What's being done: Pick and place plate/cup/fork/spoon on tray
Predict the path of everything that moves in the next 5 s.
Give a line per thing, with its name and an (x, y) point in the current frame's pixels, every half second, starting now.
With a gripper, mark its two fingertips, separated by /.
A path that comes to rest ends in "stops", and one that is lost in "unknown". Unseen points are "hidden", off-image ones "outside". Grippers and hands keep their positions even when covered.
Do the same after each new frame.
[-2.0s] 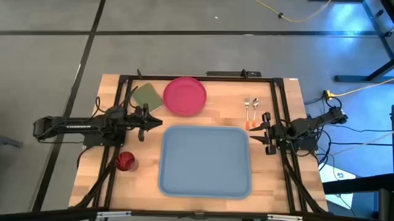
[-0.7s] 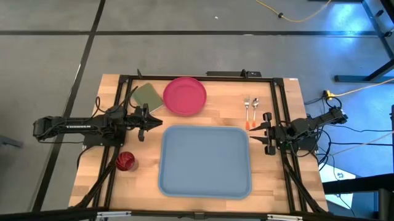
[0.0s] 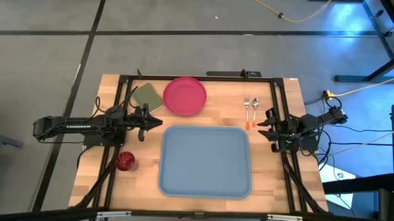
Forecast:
robot's left gripper: (162, 122)/(162, 124) (161, 113)/(162, 114) (156, 100)/(157, 101) (157, 100)/(157, 102) (157, 102)/(158, 103) (160, 109)/(161, 110) stops
robot's right gripper: (258, 131)/(257, 125) (256, 121)/(257, 115) (265, 104)/(267, 99) (223, 78)/(227, 74) (203, 67)/(206, 63) (202, 77)/(205, 74) (202, 86)/(205, 84) (204, 93)/(207, 91) (202, 98)/(205, 96) (200, 101)/(203, 98) (199, 101)/(202, 99)

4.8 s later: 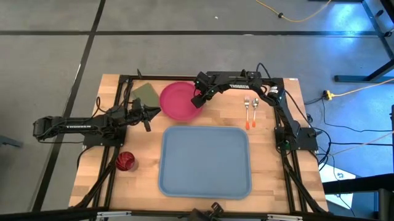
pink plate: (181, 101) (182, 103) (183, 107) (200, 112) (216, 128) (217, 155) (206, 162) stops
robot's left gripper: (160, 109)/(161, 110) (160, 109)/(161, 110) (160, 109)/(161, 110) (160, 109)/(161, 110) (160, 109)/(161, 110) (160, 109)/(161, 110) (160, 110)/(161, 111) (161, 111)/(161, 113) (162, 113)/(162, 114) (156, 132)/(155, 133) (138, 152)/(137, 153)
robot's right gripper: (199, 102)/(202, 99) (199, 101)/(202, 99) (198, 93)/(198, 93) (209, 74)/(209, 74) (223, 106)/(223, 106) (227, 136)/(227, 136) (218, 142)/(218, 141) (217, 141)/(218, 139) (217, 141)/(218, 139) (210, 125)/(212, 123) (208, 116)/(210, 115)

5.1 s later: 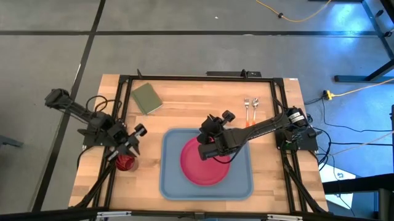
robot's left gripper: (138, 156)/(136, 157) (152, 156)/(152, 158) (138, 151)/(138, 153) (124, 150)/(125, 151) (125, 151)/(125, 153) (122, 153)/(122, 154) (123, 153)/(124, 154) (126, 154)/(127, 155) stops

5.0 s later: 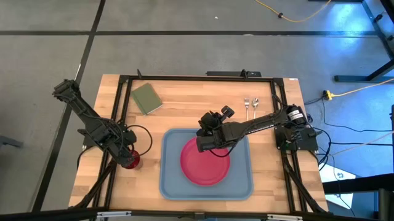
red glass cup: (132, 160) (132, 160) (134, 157) (135, 156) (137, 156) (144, 152) (158, 142) (168, 137) (170, 139) stops
robot's left gripper: (128, 153)/(128, 154) (130, 151)/(130, 152) (133, 148)/(133, 149) (133, 148)/(134, 149) (135, 148)/(135, 148) (140, 146)/(140, 146) (158, 133)/(158, 133) (167, 131)/(167, 131) (170, 133)/(170, 133) stops

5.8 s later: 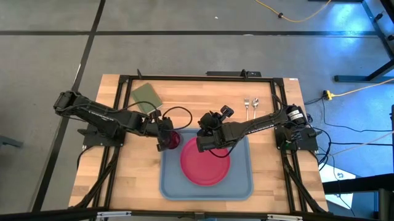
robot's left gripper: (170, 131)/(170, 132) (170, 131)/(170, 132) (170, 131)/(170, 132) (171, 132)/(171, 133) (171, 132)/(172, 133) (172, 132)/(173, 134) (172, 130)/(172, 131) (172, 130)/(172, 131) (172, 130)/(172, 132) (175, 125)/(175, 127) (181, 112)/(181, 113)
robot's right gripper: (209, 113)/(210, 111) (209, 114)/(210, 112) (209, 114)/(210, 112) (209, 114)/(210, 112) (209, 114)/(210, 112) (209, 114)/(210, 112) (209, 114)/(210, 112) (209, 114)/(210, 112) (209, 114)/(210, 112) (210, 105)/(211, 104) (227, 89)/(229, 87)

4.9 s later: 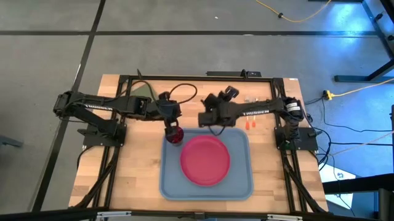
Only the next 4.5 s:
robot's right gripper: (220, 93)/(222, 91) (250, 88)/(251, 87) (265, 99)/(267, 99) (244, 108)/(245, 107) (245, 106)/(247, 106) (256, 109)/(257, 109) (253, 112)/(254, 112) (251, 109)/(252, 109) (254, 111)/(256, 111) (253, 112)/(255, 112)

